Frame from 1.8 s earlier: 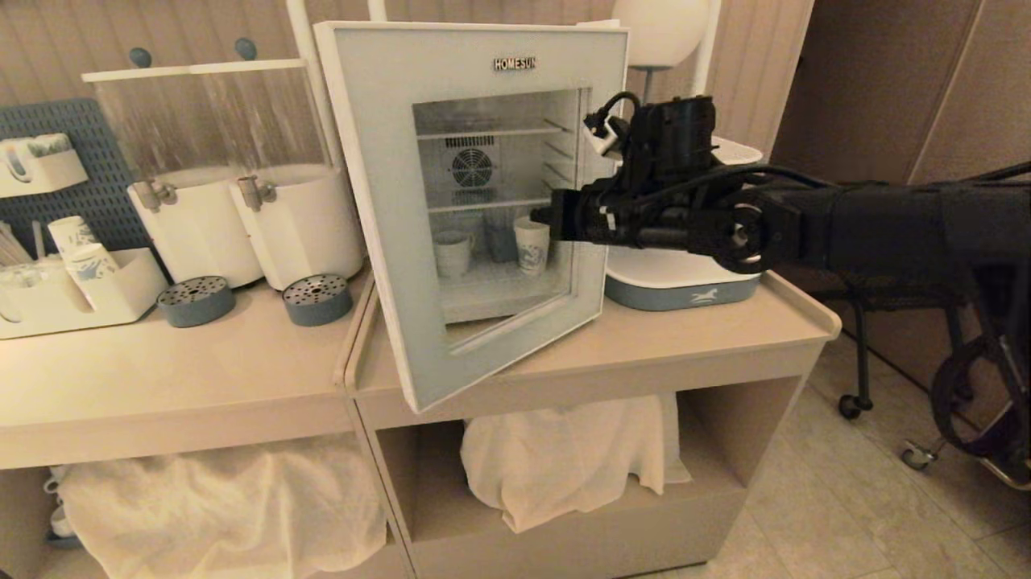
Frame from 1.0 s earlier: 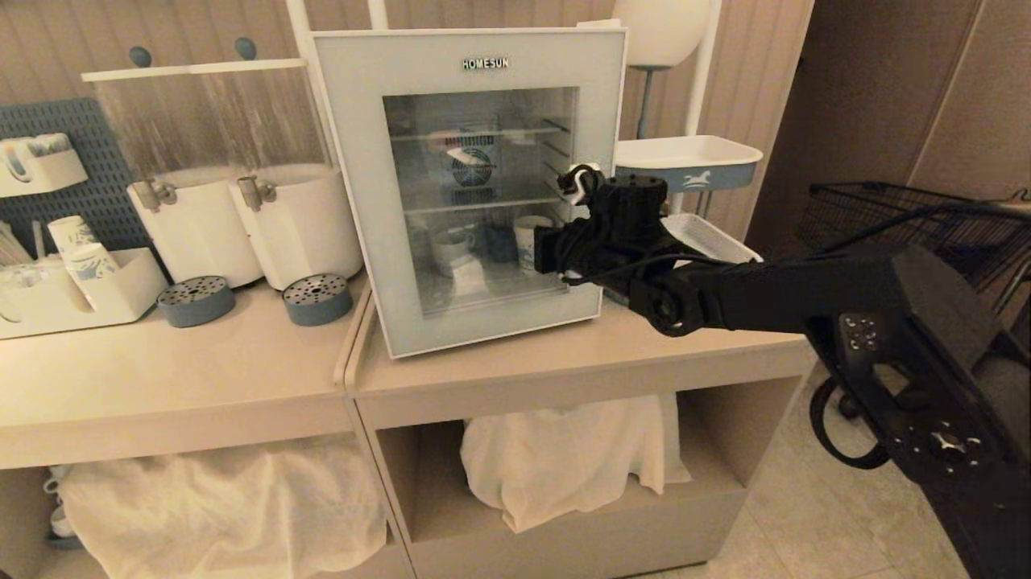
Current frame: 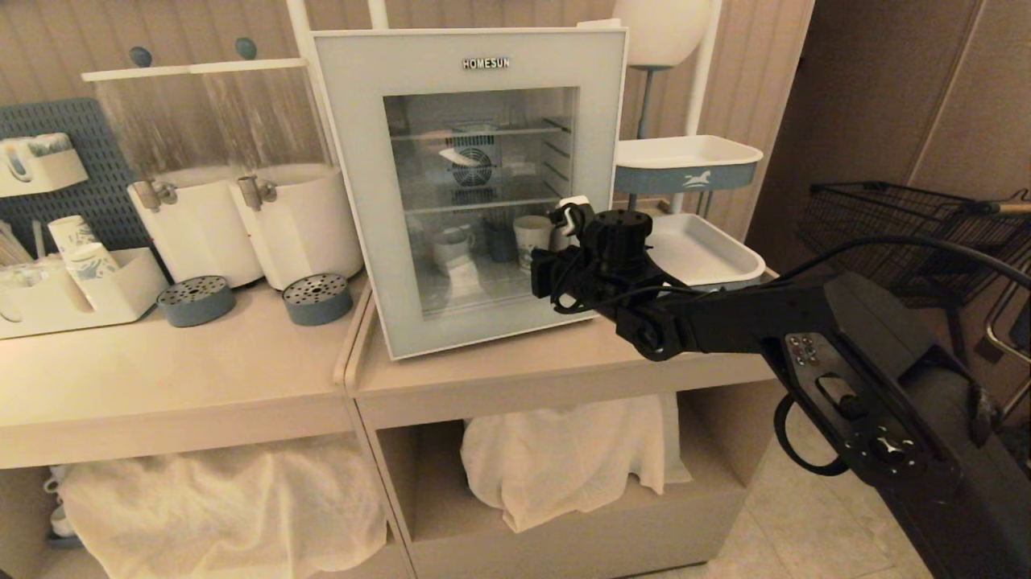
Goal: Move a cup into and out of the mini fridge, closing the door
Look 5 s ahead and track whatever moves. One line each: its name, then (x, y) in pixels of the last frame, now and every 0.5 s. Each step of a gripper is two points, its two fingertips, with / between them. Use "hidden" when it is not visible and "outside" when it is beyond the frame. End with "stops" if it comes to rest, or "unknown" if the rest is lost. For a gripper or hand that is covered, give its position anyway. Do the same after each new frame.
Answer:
robot's right gripper: (529, 253)/(530, 253) (528, 252)/(530, 252) (527, 255)/(528, 255) (535, 263)/(537, 262) (592, 257)/(593, 257) (779, 227)/(781, 226) outside outside outside outside outside

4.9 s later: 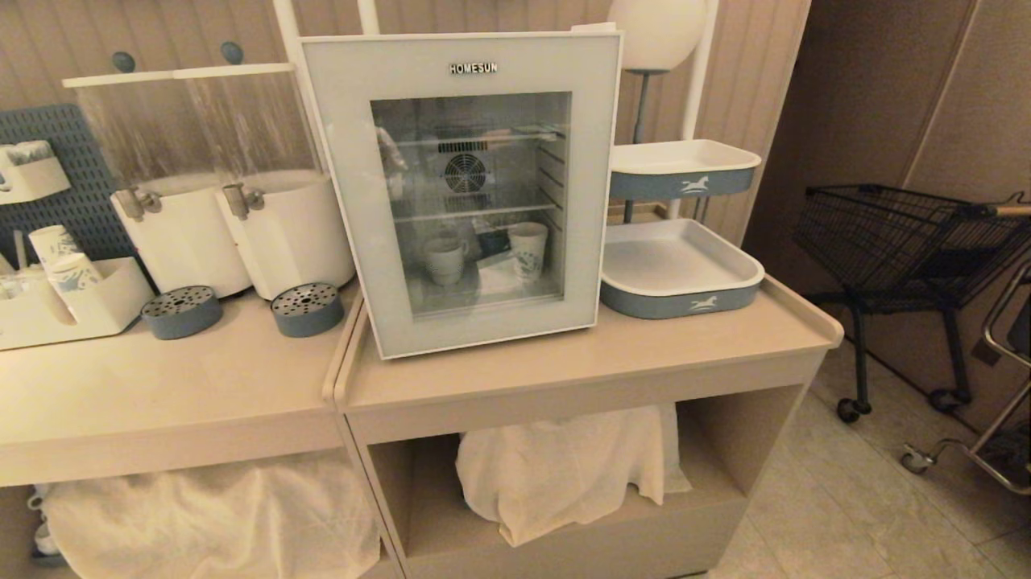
white mini fridge door with glass window: (470, 187) (538, 185) (577, 184) (580, 183) (588, 183) (595, 183) (673, 182) (673, 182) (679, 183) (707, 195) (681, 198)

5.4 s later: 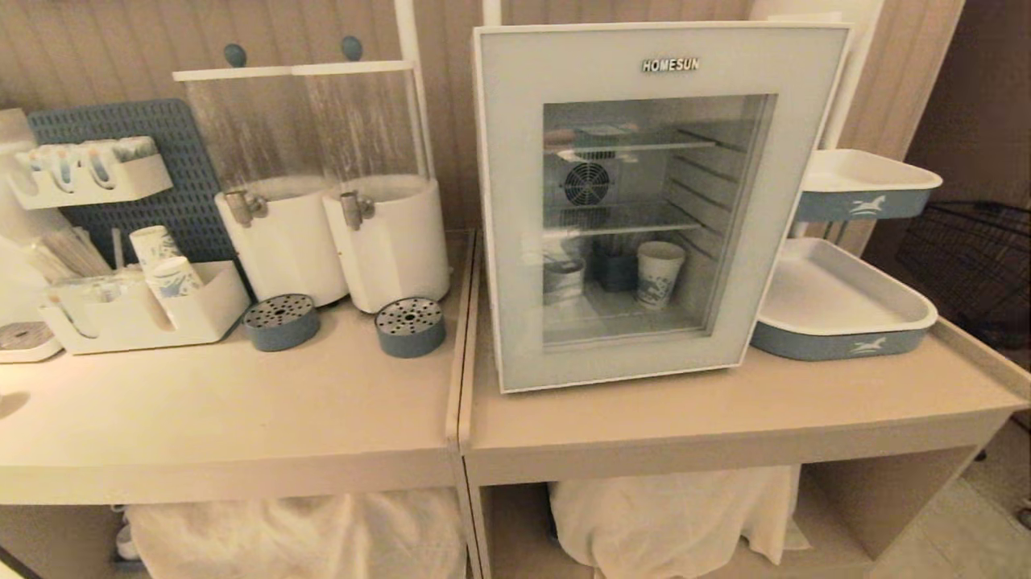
white mini fridge door with glass window: (648, 198) (631, 199) (631, 199) (614, 200) (595, 201) (574, 202) (560, 203) stops
robot's left gripper: outside outside outside outside outside outside outside outside outside (221, 155)/(222, 154) (294, 240)/(284, 242)

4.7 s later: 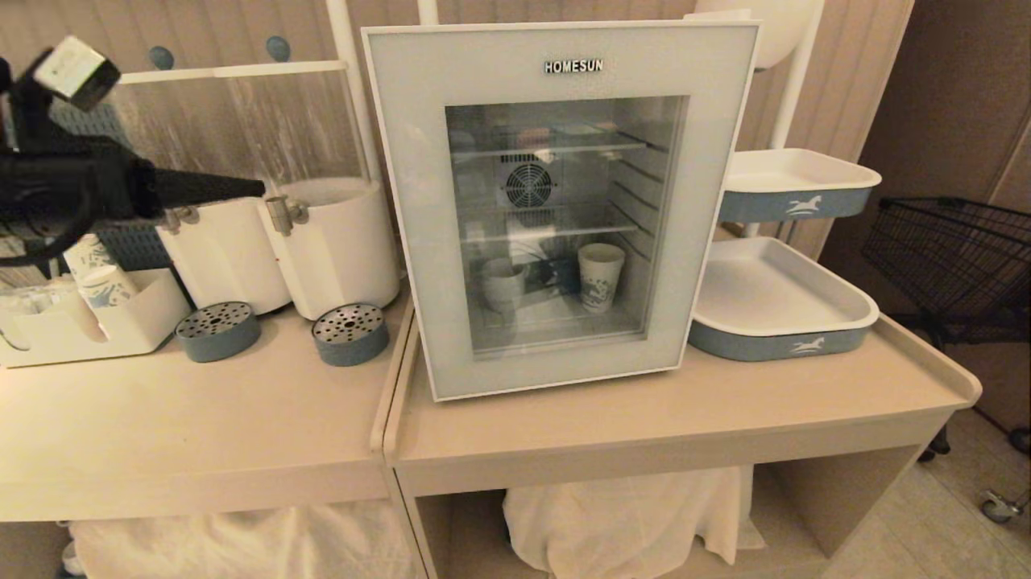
robot's left gripper: (254, 182)/(254, 182) (323, 256)/(310, 260) (378, 272)/(361, 286) (403, 280)/(390, 300) (407, 275)/(402, 300) (418, 282)/(417, 309) (418, 274)/(417, 303) (401, 278)/(402, 308) (398, 278)/(399, 308) (407, 274)/(408, 305) (413, 272)/(414, 303)

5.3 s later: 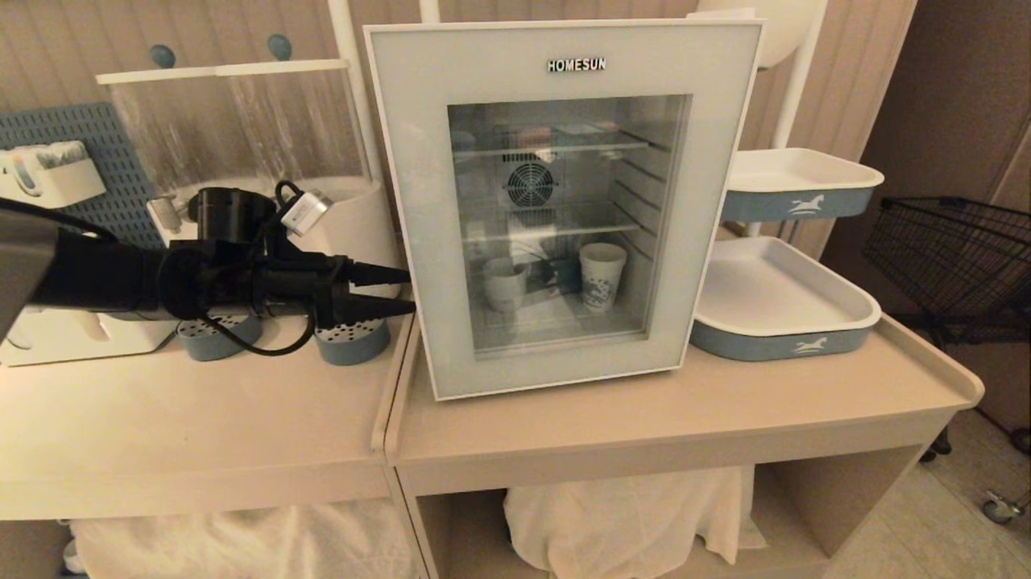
white mini fridge door with glass window: (562, 201) (559, 203) (559, 203) (560, 202) (562, 202) (565, 206) (579, 219) (642, 255) (779, 297) (832, 301) (839, 301)
robot's left gripper: (417, 273)/(417, 304) (397, 279)/(398, 312) (399, 277)/(399, 311) (412, 278)/(411, 311) (431, 277)/(430, 307) (429, 287)/(424, 321) (444, 308)/(432, 361) (505, 422)/outside (398, 434)/outside (177, 321)/(242, 337) outside

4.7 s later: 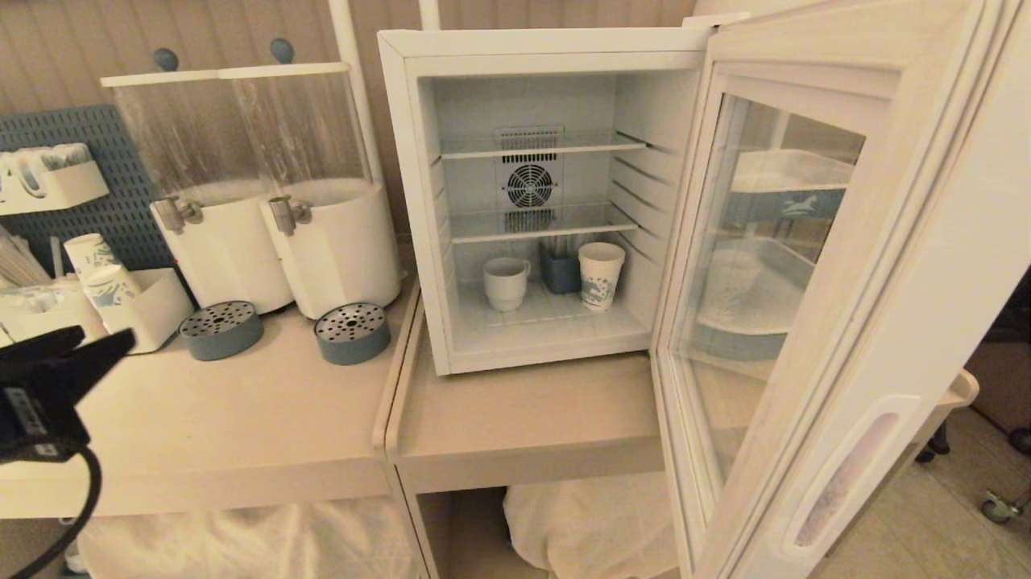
white mini fridge door with glass window: (843, 301) (835, 301) (834, 301) (834, 301) (823, 295) (809, 282) (790, 254) (822, 242) (909, 244) (976, 246) (999, 251)
robot's left gripper: (78, 328)/(122, 328) outside outside outside outside stops

